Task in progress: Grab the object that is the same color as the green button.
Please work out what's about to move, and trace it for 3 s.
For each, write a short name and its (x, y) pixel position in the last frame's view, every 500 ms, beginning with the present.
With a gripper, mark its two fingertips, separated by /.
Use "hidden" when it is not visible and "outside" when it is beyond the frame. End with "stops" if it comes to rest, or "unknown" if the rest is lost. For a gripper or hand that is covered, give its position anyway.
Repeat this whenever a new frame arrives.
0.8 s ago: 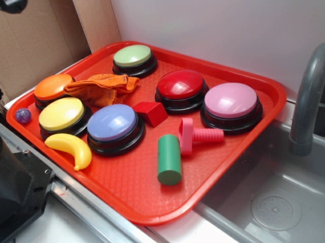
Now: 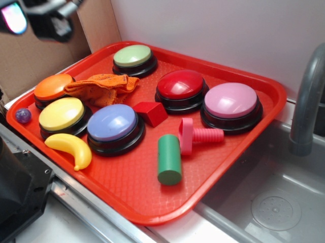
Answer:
green cylinder: (169, 159) (169, 159) (169, 159) (172, 160) (168, 159) (133, 103) (111, 70)
robot's right gripper: (18, 27)/(54, 31) (93, 92)/(141, 89) (148, 148)/(197, 146) (158, 165)/(203, 159) (159, 160)/(192, 158) (129, 103)/(159, 110) (94, 52)/(117, 63)

